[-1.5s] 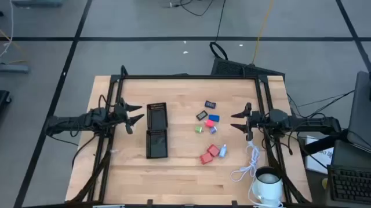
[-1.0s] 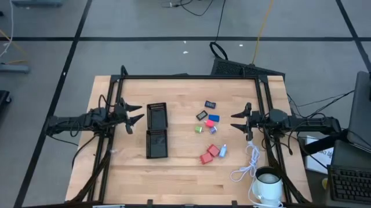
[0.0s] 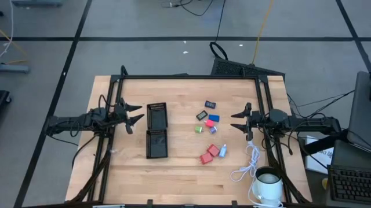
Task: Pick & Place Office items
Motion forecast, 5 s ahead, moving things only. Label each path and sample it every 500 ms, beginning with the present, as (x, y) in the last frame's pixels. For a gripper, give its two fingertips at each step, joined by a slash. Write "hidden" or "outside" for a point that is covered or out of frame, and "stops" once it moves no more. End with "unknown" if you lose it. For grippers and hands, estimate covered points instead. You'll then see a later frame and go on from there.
robot's right gripper: (231, 126)/(231, 118) (231, 126)/(231, 118) (231, 126)/(231, 118) (231, 126)/(231, 118) (231, 126)/(231, 118) (231, 126)/(231, 118) (231, 126)/(231, 118) (233, 122)/(232, 116) (230, 121)/(231, 114) (218, 127)/(221, 117) (204, 128)/(207, 119)

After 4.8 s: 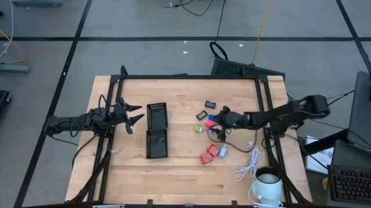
pink cube: (209, 124) (209, 120) (210, 117) (208, 116) (203, 122) (196, 119) (190, 114) (188, 111) (189, 113) (189, 113) (174, 112)
purple charger plug: (213, 129) (216, 128) (220, 126) (223, 125) stops
robot's left gripper: (142, 107)/(145, 114) (142, 107)/(145, 114) (142, 107)/(145, 114) (142, 107)/(145, 114) (142, 105)/(143, 112) (146, 105)/(147, 110) (161, 106)/(164, 114) (187, 105)/(191, 119) (191, 109)/(193, 120) (192, 111)/(193, 117) (181, 106)/(183, 112)
robot's right gripper: (208, 129)/(210, 119) (206, 126)/(208, 118) (206, 123)/(207, 118) (203, 117)/(203, 112) (199, 125)/(198, 119) (193, 123)/(192, 117) (186, 113)/(186, 108) (186, 115)/(185, 109) (186, 117)/(185, 111) (186, 118)/(185, 112) (194, 115)/(194, 103)

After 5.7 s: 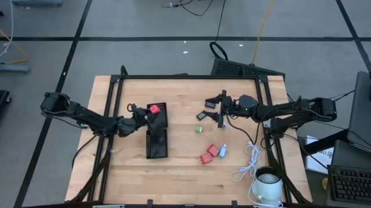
pink cube: (154, 109) (153, 109) (154, 112) (159, 116) stops
robot's left gripper: (156, 108)/(159, 112) (154, 108)/(158, 112) (152, 107)/(159, 112) (153, 105)/(160, 111) (155, 99)/(161, 106) stops
robot's right gripper: (203, 111)/(205, 100) (203, 110)/(205, 100) (203, 110)/(205, 100) (203, 111)/(205, 101) (203, 113)/(205, 103) (206, 125)/(208, 115) (223, 130)/(226, 120) (220, 132)/(224, 124) (216, 130)/(219, 123) (216, 130)/(216, 123) (216, 129)/(216, 124)

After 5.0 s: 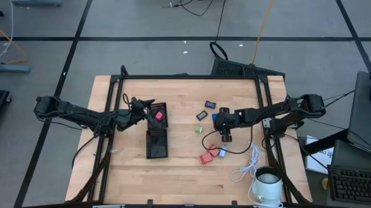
purple charger plug: hidden hidden (192, 113) (192, 112) (191, 113) (191, 113) (179, 109) (166, 105) (153, 105) stops
robot's left gripper: (155, 100)/(161, 107) (155, 100)/(161, 107) (167, 107)/(169, 111) (186, 109)/(188, 114) (195, 112)/(197, 116) (195, 110)/(197, 115) (195, 111)/(196, 114) (178, 98)/(181, 102) (154, 101)/(159, 105) stops
robot's right gripper: (216, 129)/(216, 124) (212, 124)/(212, 119) (195, 117)/(195, 111) (193, 116)/(193, 110) (193, 117)/(193, 110) (193, 117)/(193, 111) (193, 118)/(194, 111) (196, 115)/(198, 106) (197, 111)/(199, 103) stops

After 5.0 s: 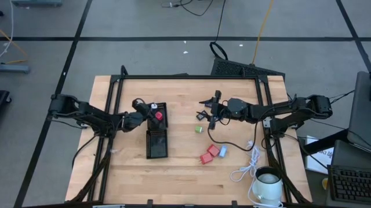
light blue charger plug: (223, 151) (223, 151) (223, 151) (223, 151) (223, 151) hidden hidden (221, 132) (218, 124) stops
robot's left gripper: (155, 103)/(159, 108) (154, 103)/(159, 107) (153, 101)/(160, 107) (153, 97)/(159, 103) stops
robot's right gripper: (197, 111)/(199, 103) (197, 111)/(199, 103) (197, 111)/(199, 103) (202, 126)/(202, 118) (218, 158)/(216, 151) (223, 169)/(221, 162) (226, 143)/(228, 136) (223, 126)/(226, 120) (213, 122)/(216, 116) (215, 141)/(216, 134) (226, 129)/(229, 123)

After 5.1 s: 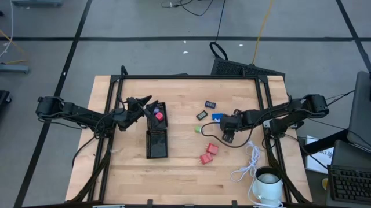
light blue charger plug: (220, 121) (220, 122) (218, 121) (216, 118) (217, 114) (217, 114) hidden hidden (200, 107) (193, 109) (193, 110)
robot's left gripper: (152, 96)/(158, 101) (152, 96)/(158, 101) (152, 96)/(158, 101) (152, 96)/(158, 101) (152, 96)/(158, 101) (152, 96)/(158, 101) (153, 96)/(158, 101) (153, 97)/(158, 101) (158, 100)/(162, 105) (176, 103)/(179, 111) (194, 107)/(197, 118)
robot's right gripper: (224, 131)/(227, 124) (221, 132)/(224, 126) (215, 128)/(219, 122) (214, 123)/(217, 117) (218, 120)/(222, 114) (214, 123)/(217, 117) (213, 120)/(217, 115) (211, 118)/(213, 115) (195, 110)/(196, 106) (192, 111)/(192, 107) (193, 114)/(193, 109)

